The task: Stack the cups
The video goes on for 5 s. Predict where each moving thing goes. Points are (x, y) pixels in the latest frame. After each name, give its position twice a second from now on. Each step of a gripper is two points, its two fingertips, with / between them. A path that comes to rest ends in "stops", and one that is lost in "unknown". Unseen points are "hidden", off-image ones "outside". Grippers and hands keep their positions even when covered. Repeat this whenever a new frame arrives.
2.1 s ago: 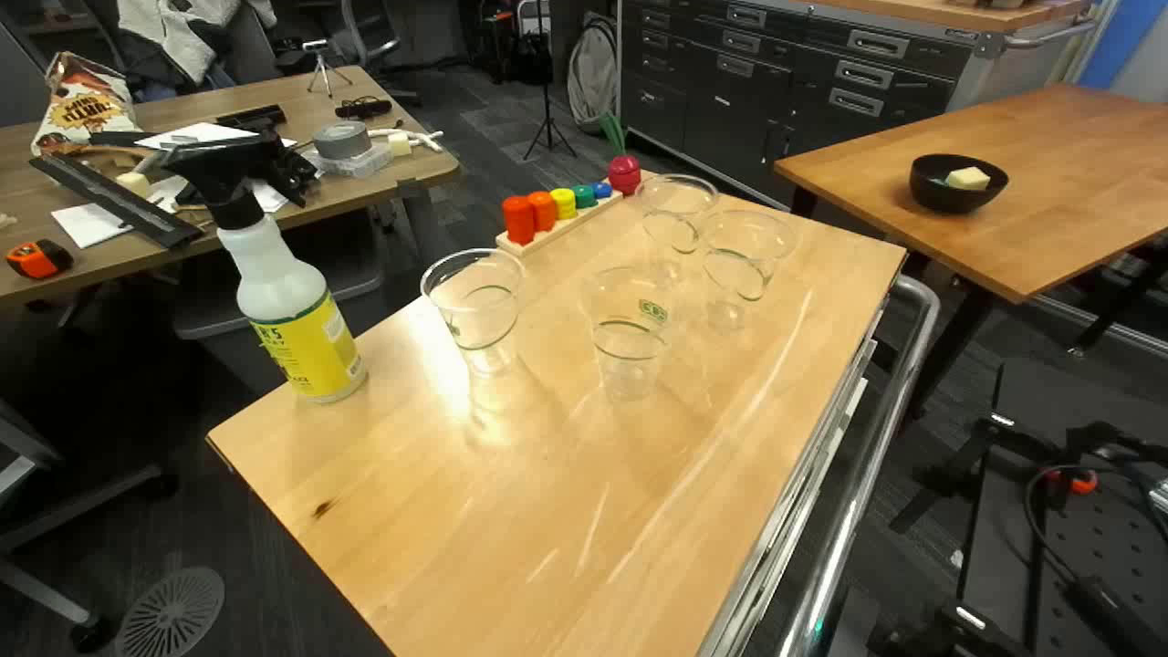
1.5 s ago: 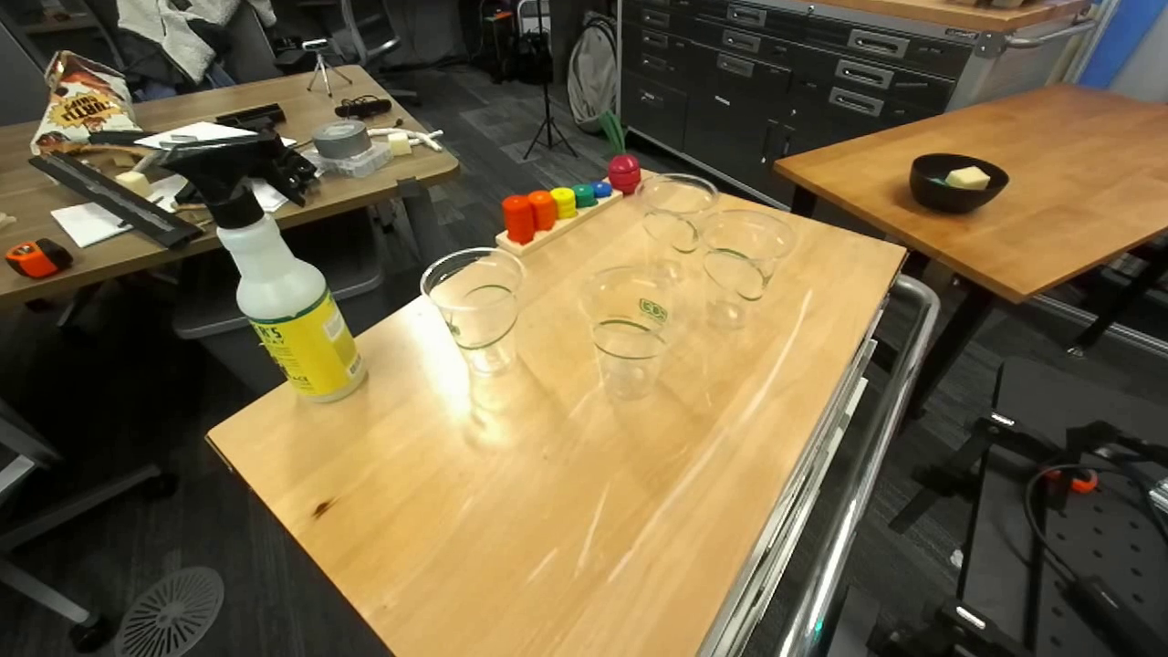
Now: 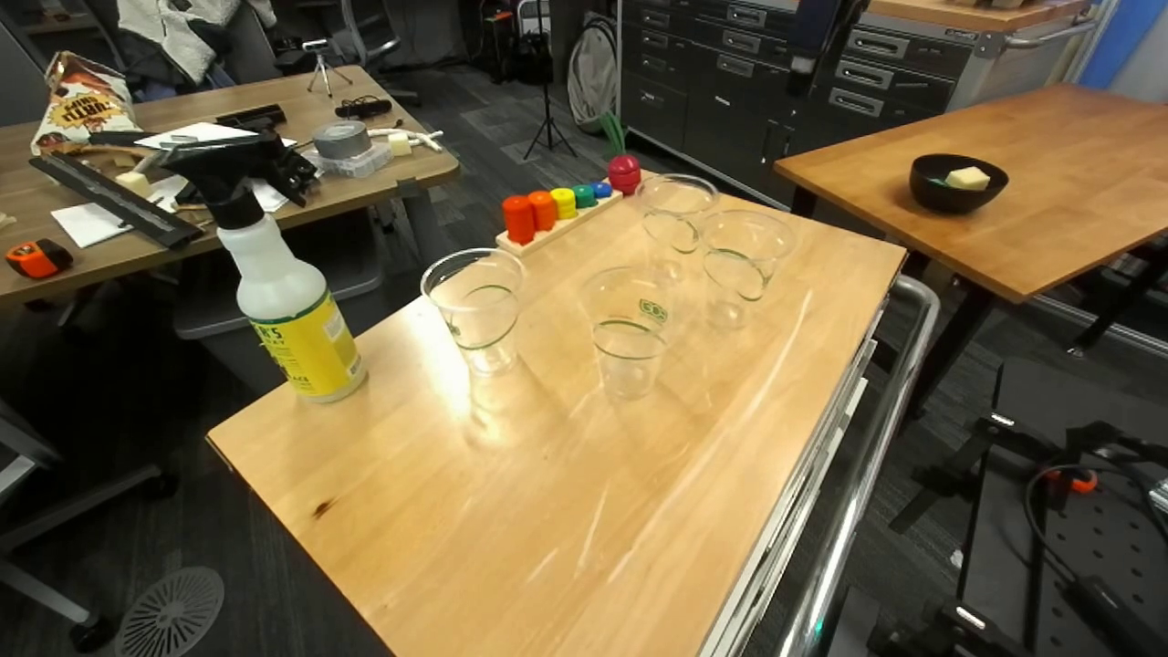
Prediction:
clear plastic cup: (675, 224) (675, 224) (675, 224) (676, 224) (679, 223) (680, 191) (708, 168) (743, 148) (777, 128) (786, 169) (776, 204)
gripper: (823, 72)/(796, 103) (754, 117)/(716, 151) (733, 144)/(694, 176) (724, 178)/(698, 201) (705, 197)/(699, 201) (706, 178)/(703, 179) (744, 50)/(740, 49) (811, 13)/(807, 11) (816, 98)/(813, 96) (820, 140)/(817, 139) (807, 175)/(804, 175)

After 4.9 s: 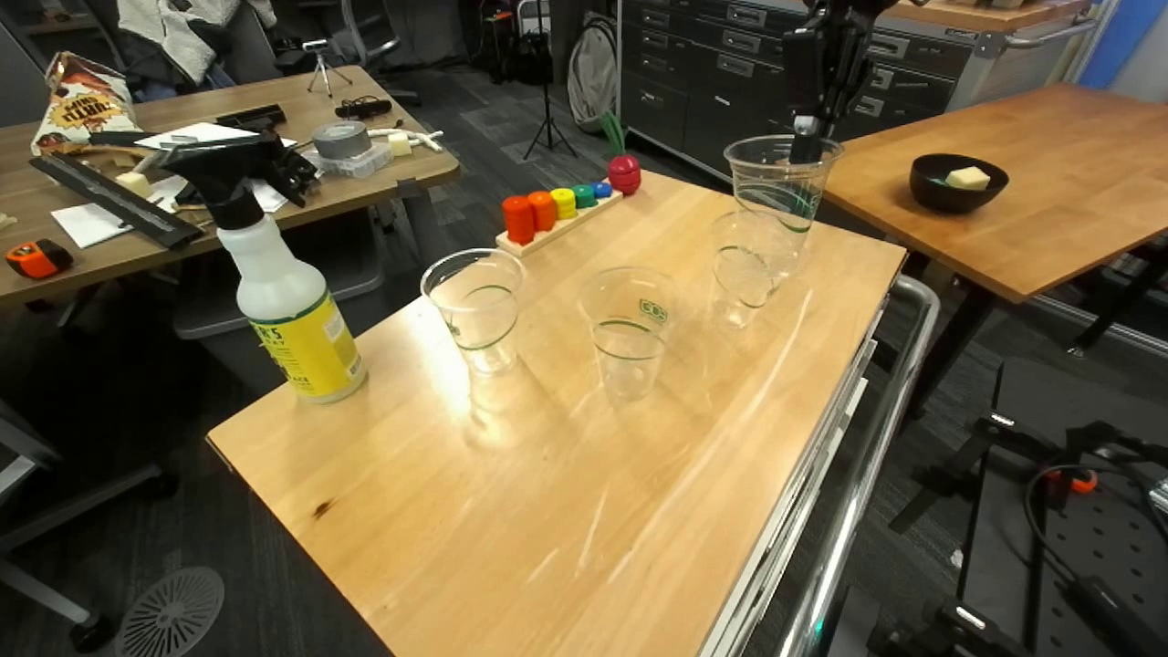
clear plastic cup: (776, 203) (779, 216) (763, 237) (746, 258) (745, 259) (745, 259) (748, 254) (752, 245) (752, 240) (759, 131) (752, 47)
clear plastic cup: (748, 268) (753, 267) (749, 266) (743, 266) (743, 266) (743, 266) (746, 261) (750, 253) (750, 247) (757, 141) (750, 61)
gripper: (806, 172)/(804, 172) (810, 184)/(807, 184) (801, 169)/(780, 169) (819, 153)/(778, 161) (825, 169)/(781, 196) (818, 182)/(773, 211) (802, 216)/(768, 236) (779, 211)/(771, 214) (781, 207)/(777, 209) (798, 105)/(794, 106) outside

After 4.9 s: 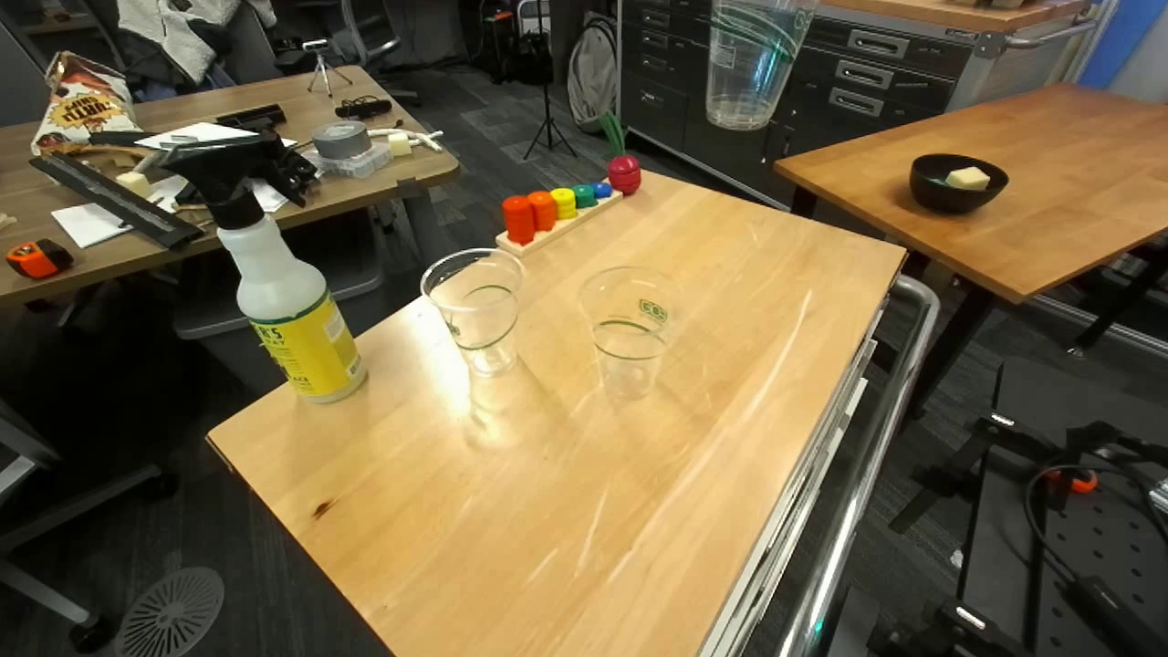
clear plastic cup: (754, 40) (738, 95) (714, 148) (661, 188) (642, 217) (649, 246) (639, 278) (639, 307) stops
clear plastic cup: (752, 53) (736, 109) (712, 161) (659, 199) (642, 228) (649, 257) (639, 287) (639, 314) stops
gripper: outside (771, 37)/(768, 36) (741, 89)/(738, 89) (687, 133)/(685, 134) (670, 163)/(667, 165) (676, 194)/(673, 196) (655, 211)/(651, 213) (658, 179)/(634, 194) (675, 152)/(654, 194) (678, 167)/(657, 210) (681, 174)/(662, 219)

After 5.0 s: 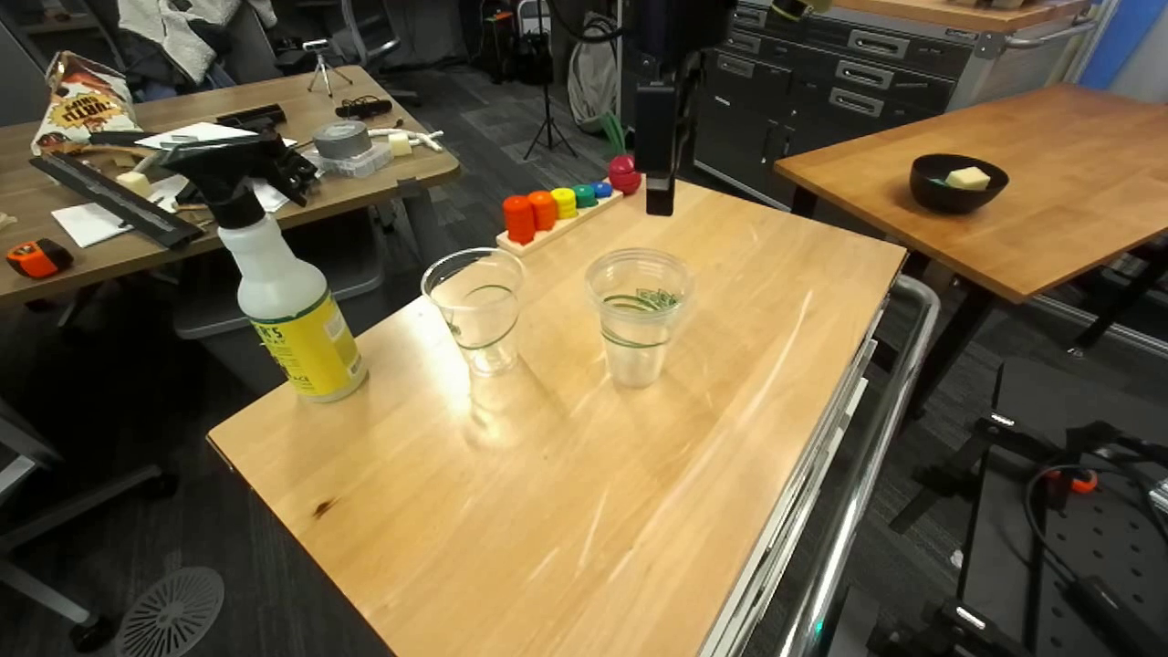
clear plastic cup: (639, 307) (639, 307) (639, 307) (639, 307) (637, 291) (632, 251) (627, 211) (560, 149) (477, 162) (430, 164) (446, 187)
clear plastic cup: (639, 314) (639, 314) (639, 314) (639, 314) (637, 298) (633, 259) (629, 220) (562, 160) (479, 173) (434, 173) (449, 196)
clear plastic cup: (637, 323) (637, 323) (637, 323) (637, 323) (636, 308) (632, 269) (629, 231) (564, 171) (482, 184) (435, 184) (452, 206)
gripper: (681, 174)/(662, 219) (692, 229)/(680, 283) (661, 233)/(640, 288) (665, 249)/(642, 296) (650, 269)/(641, 284) (655, 268)/(651, 272) (662, 190)/(658, 193) (592, 101)/(586, 102) (506, 122)/(500, 123) (463, 121)/(457, 122) (479, 143)/(473, 145)

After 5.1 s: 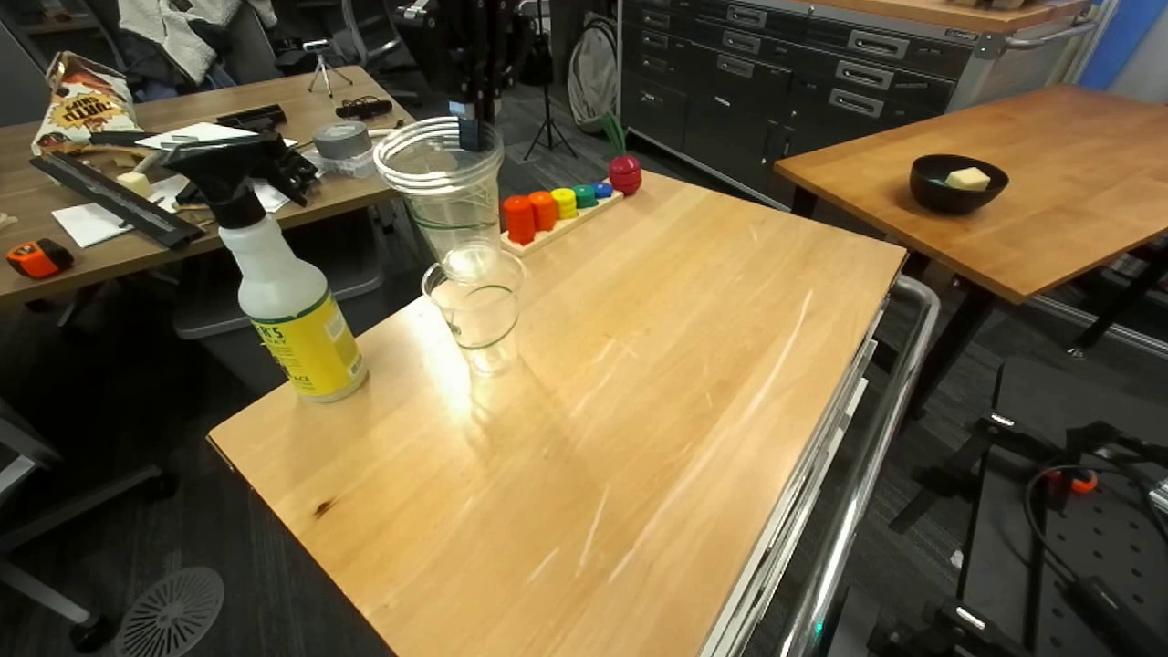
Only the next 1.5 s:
clear plastic cup: (451, 193) (458, 207) (470, 236) (483, 268)
clear plastic cup: (453, 203) (460, 216) (472, 244) (485, 276)
clear plastic cup: (456, 212) (464, 225) (475, 253) (487, 284)
gripper: (482, 152)/(475, 154) (487, 168)/(481, 170) (507, 163)/(472, 176) (521, 130)/(462, 153)

